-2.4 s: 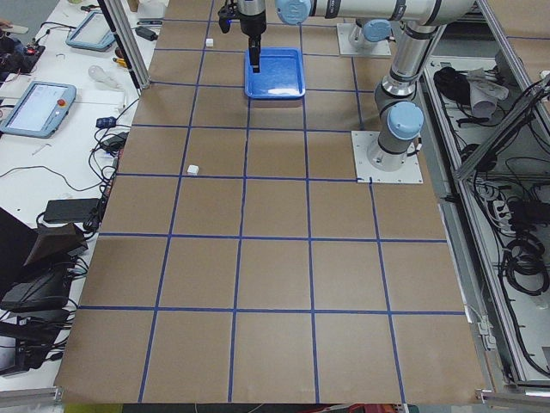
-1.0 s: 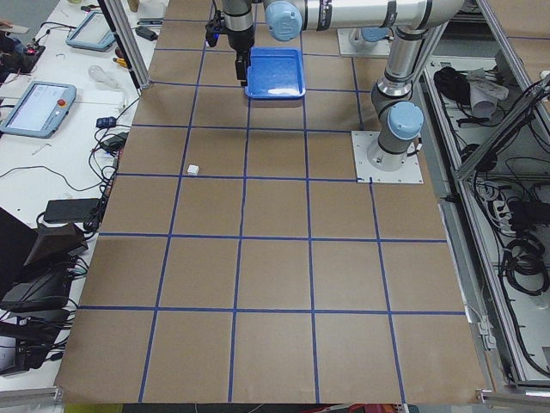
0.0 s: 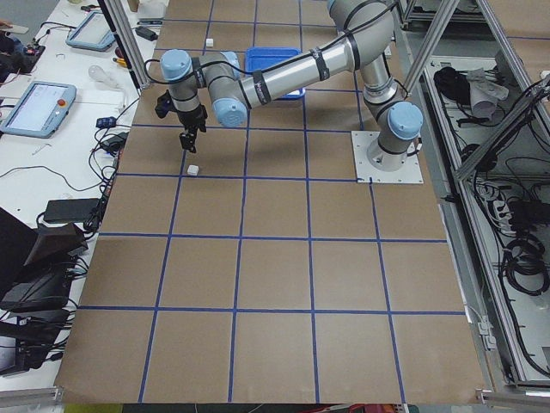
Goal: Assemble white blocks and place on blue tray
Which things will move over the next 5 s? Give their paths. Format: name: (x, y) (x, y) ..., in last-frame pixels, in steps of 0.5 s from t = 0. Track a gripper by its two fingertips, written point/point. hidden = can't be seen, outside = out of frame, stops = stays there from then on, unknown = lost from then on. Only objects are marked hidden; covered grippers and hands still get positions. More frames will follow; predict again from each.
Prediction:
white block: (192, 170) (192, 170) (192, 170) (192, 170) (196, 156) (202, 130) (220, 102) (237, 78) hidden hidden hidden
white block: (210, 42) (210, 42) (210, 42) (210, 42) (210, 42) (210, 42) hidden hidden (210, 42) (212, 37) (213, 31)
left gripper: (188, 151)/(194, 149) (186, 164)/(193, 159) (184, 176)/(193, 168) (187, 178)/(194, 170) (194, 162)/(197, 155) (201, 136)/(203, 130) (220, 108)/(220, 102) (240, 82)/(240, 76) (257, 75)/(257, 70) (264, 76)/(264, 70) (272, 76)/(272, 71)
right gripper: outside outside (202, 24)/(221, 24) (201, 29)/(220, 30) (201, 35)/(220, 36) (201, 40)/(219, 40) (201, 42)/(219, 42) (202, 43)/(219, 43) (205, 43)/(217, 43) (207, 37)/(218, 37) (209, 31)/(219, 31)

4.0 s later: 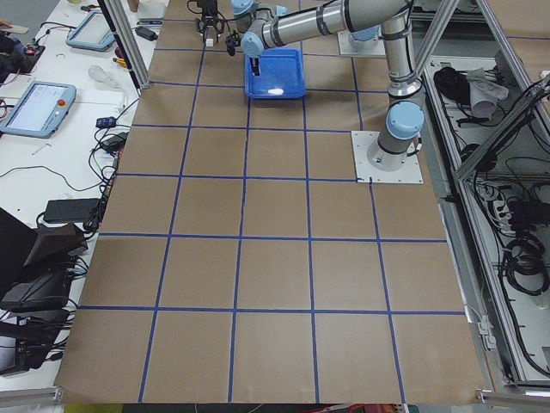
white block: (210, 42) (212, 37) (213, 31) (232, 30) (250, 31) hidden hidden (276, 58) (276, 62) (276, 65) (276, 68)
left gripper: (257, 75)/(257, 70) (264, 76)/(264, 70) (272, 76)/(272, 71) (275, 78)/(275, 72) (277, 79)/(276, 73) (278, 79)/(277, 72) (268, 81)/(267, 72) (258, 84)/(257, 75) (250, 89)/(250, 80) (242, 93)/(242, 84) (239, 96)/(239, 86)
right gripper: (205, 43)/(217, 43) (207, 37)/(218, 37) (209, 31)/(219, 31) (228, 30)/(237, 30) (250, 33)/(260, 33) (267, 41)/(276, 41) (271, 50)/(280, 50) (272, 57)/(281, 57) (272, 61)/(281, 61) (272, 65)/(281, 65) (272, 67)/(281, 67)

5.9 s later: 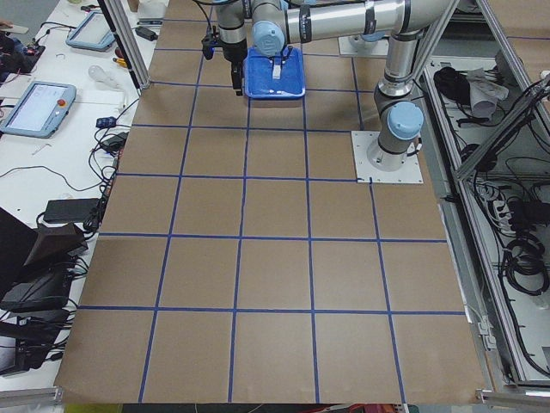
left gripper: (239, 96)/(239, 86) (239, 93)/(240, 84) (240, 91)/(241, 81) (241, 90)/(242, 81) (241, 89)/(242, 80) (242, 86)/(243, 77) (245, 84)/(246, 75) (250, 81)/(251, 72) (255, 78)/(256, 70) stops
right gripper: (272, 68)/(281, 68) (272, 69)/(281, 69) (272, 69)/(281, 69) (272, 69)/(281, 69) (267, 64)/(280, 65) (260, 57)/(277, 57) outside outside outside outside outside

